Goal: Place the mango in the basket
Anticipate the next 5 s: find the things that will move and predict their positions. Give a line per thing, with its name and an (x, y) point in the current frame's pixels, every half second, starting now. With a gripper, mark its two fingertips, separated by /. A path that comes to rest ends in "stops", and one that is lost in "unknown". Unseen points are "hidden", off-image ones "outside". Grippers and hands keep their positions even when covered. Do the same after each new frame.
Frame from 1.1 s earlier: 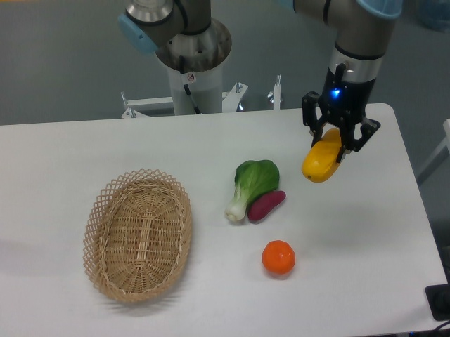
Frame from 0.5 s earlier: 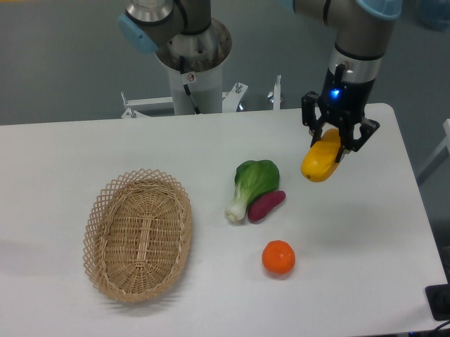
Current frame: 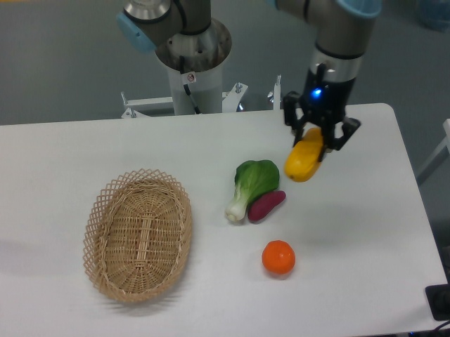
yellow mango: (305, 155) (248, 177) (196, 209) (162, 232) (140, 237) (139, 234) stops
gripper: (322, 156)/(301, 145) (261, 178)/(240, 170) (206, 209)/(185, 201) (174, 237)/(154, 229) (151, 242)/(132, 231) (148, 243)/(123, 228) (148, 241)/(116, 223) (179, 238)/(143, 225) (224, 220)/(187, 206) (240, 210)/(202, 196) (255, 195)/(215, 183)

